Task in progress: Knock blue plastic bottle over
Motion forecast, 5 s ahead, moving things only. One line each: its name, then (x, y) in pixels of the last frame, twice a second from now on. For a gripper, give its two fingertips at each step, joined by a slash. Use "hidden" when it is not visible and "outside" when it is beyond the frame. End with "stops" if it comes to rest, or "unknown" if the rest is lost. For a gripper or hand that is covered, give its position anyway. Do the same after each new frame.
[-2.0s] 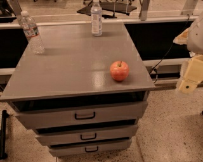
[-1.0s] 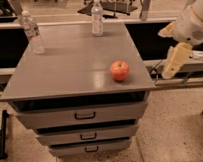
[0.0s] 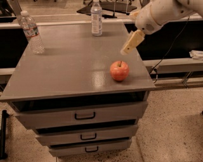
robot gripper: (123, 53)/(129, 16) (122, 51)/(129, 14) (117, 48)/(128, 14) (109, 44)/(124, 14) (101, 38)/(115, 13) (93, 32)/(105, 13) (86, 28)/(99, 11) (83, 27)/(98, 11) (82, 25)/(96, 11) (88, 21)/(94, 14) (92, 19)/(95, 15)

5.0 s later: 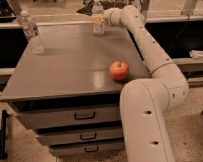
blue-tinted plastic bottle with white label: (98, 18) (99, 16) (98, 19) (99, 27) (100, 40) (98, 45) (97, 47) (97, 47) (97, 47) (98, 48) (98, 49)
robot gripper: (92, 19)/(95, 15) (92, 17)/(95, 13) (92, 22)/(94, 17) (94, 33)/(94, 26) (97, 47)/(96, 38) (96, 52)/(95, 42) (95, 54)/(94, 44) (95, 54)/(93, 40) (95, 54)/(93, 36) (102, 50)/(102, 31) (110, 46)/(111, 25)

